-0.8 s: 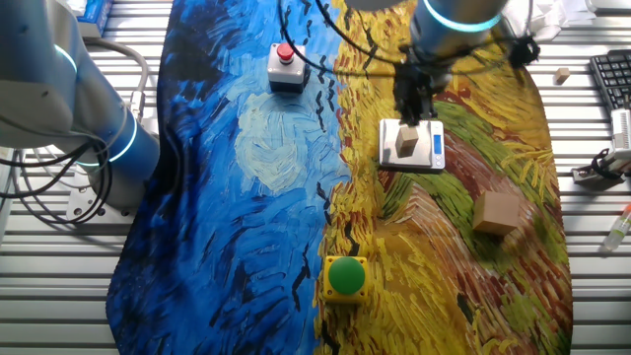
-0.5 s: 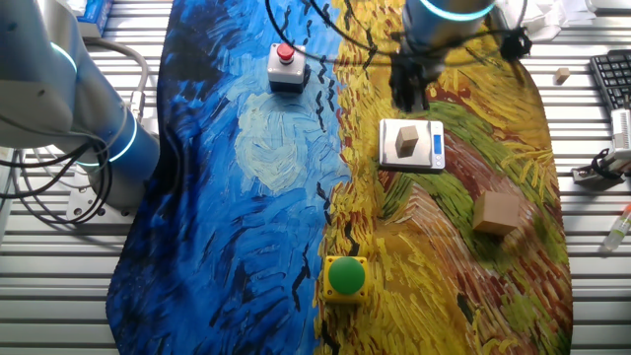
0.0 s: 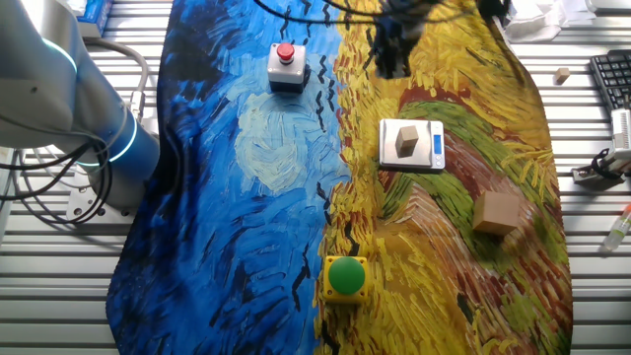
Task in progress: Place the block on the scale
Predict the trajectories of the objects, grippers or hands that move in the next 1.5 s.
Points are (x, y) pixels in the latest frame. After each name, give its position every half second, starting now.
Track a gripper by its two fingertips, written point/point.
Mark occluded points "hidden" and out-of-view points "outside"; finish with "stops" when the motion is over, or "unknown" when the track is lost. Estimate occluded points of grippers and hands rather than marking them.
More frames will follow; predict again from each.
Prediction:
gripper: (380, 74)/(380, 74) (369, 61)/(369, 61) stops

